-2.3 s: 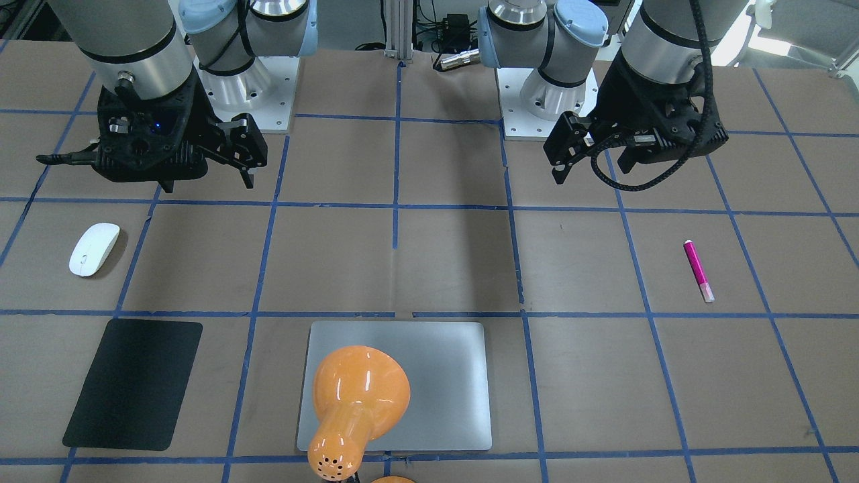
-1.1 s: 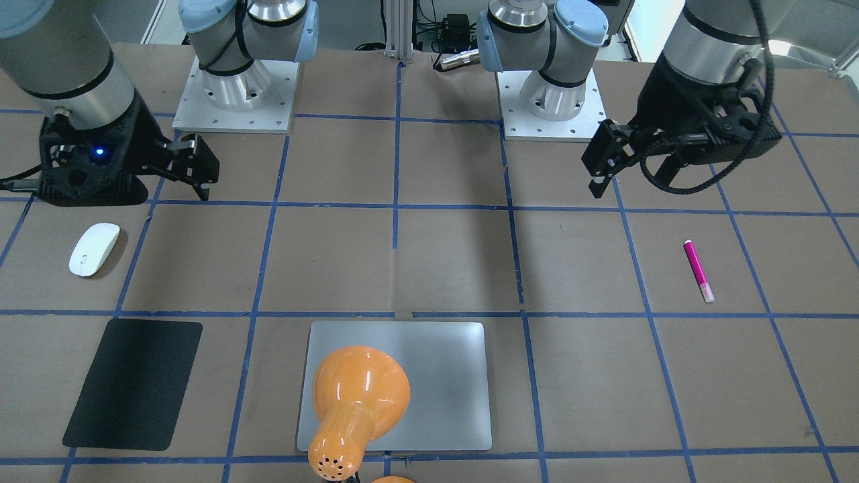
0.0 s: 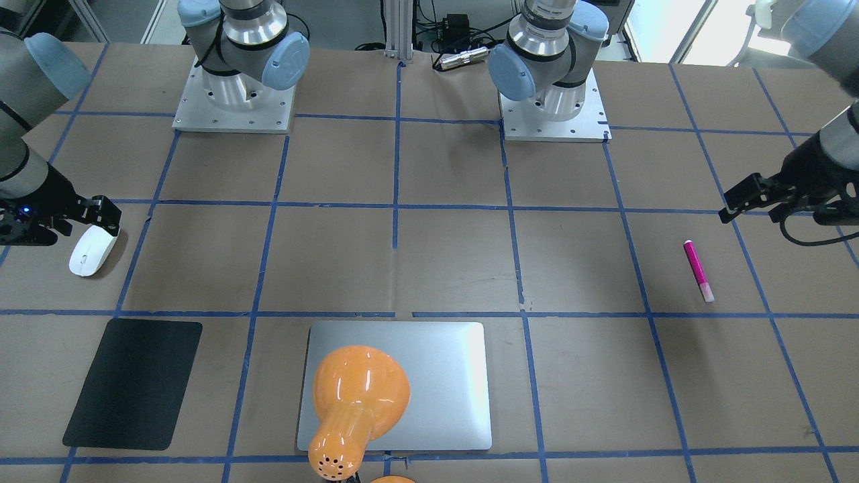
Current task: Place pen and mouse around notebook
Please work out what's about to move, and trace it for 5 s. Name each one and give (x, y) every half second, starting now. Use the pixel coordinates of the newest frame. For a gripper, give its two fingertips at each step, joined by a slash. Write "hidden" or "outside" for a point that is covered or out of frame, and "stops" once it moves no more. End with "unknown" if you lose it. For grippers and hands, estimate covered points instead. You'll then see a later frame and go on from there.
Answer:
white computer mouse: (94, 250) (94, 250) (94, 250) (94, 250) (90, 258) (86, 269) (81, 280) (120, 352) (138, 370) stops
pink pen: (699, 271) (699, 271) (699, 271) (699, 271) (701, 271) (703, 271) (704, 271) (653, 279) (553, 277) (471, 264) (409, 250)
robot's left gripper: (769, 218)/(722, 219) (727, 253)/(687, 255) (712, 260)/(675, 261) (707, 265)/(675, 266) (698, 268)/(682, 269) (698, 268)/(691, 268) (702, 269)/(695, 269) (655, 274)/(648, 277) (555, 275)/(551, 281) (446, 254)/(444, 261) (402, 244)/(401, 252)
robot's right gripper: (116, 233)/(74, 233) (124, 244)/(79, 243) (123, 242)/(76, 241) (125, 241)/(77, 240) (124, 243)/(81, 242) (110, 243)/(77, 241) (114, 279)/(77, 279) (151, 347)/(114, 349) (163, 357)/(122, 360) (138, 324)/(74, 328) (128, 202)/(54, 204)

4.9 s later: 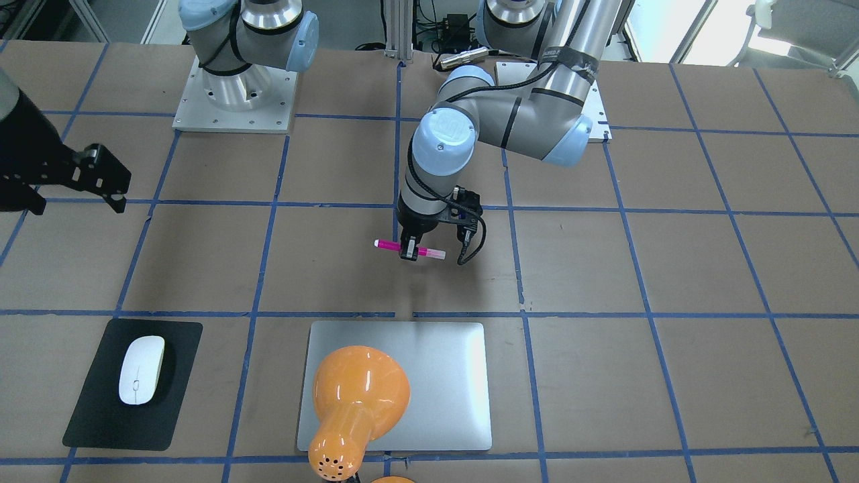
robot's left gripper: (407, 245)/(406, 253) (394, 241)/(392, 248) (398, 237)/(392, 261) (428, 208)/(402, 241) (500, 168)/(454, 183) (583, 169)/(525, 170) (614, 183)/(553, 184) (618, 183)/(557, 185) (620, 182)/(558, 184) stops
robot's right gripper: (124, 211)/(50, 213) (210, 187)/(134, 195) (218, 210)/(141, 217) (228, 202)/(154, 207) (226, 201)/(153, 202) (226, 201)/(153, 202) (229, 202)/(156, 202) (230, 201)/(157, 202) (230, 203)/(158, 204) stops

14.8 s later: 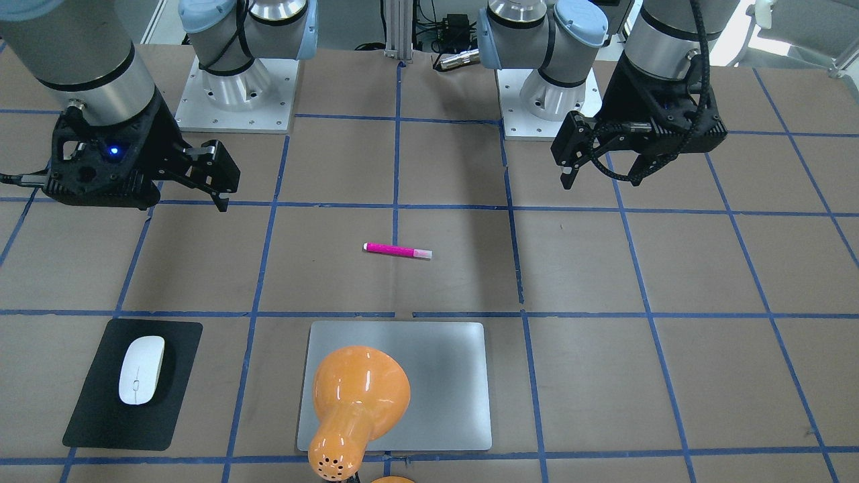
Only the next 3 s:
robot's left gripper: (629, 183)/(567, 185) (605, 182)/(556, 202) (511, 199)/(484, 234) (430, 217)/(416, 255) (415, 225)/(400, 263) (470, 200)/(434, 234) (572, 192)/(514, 194)

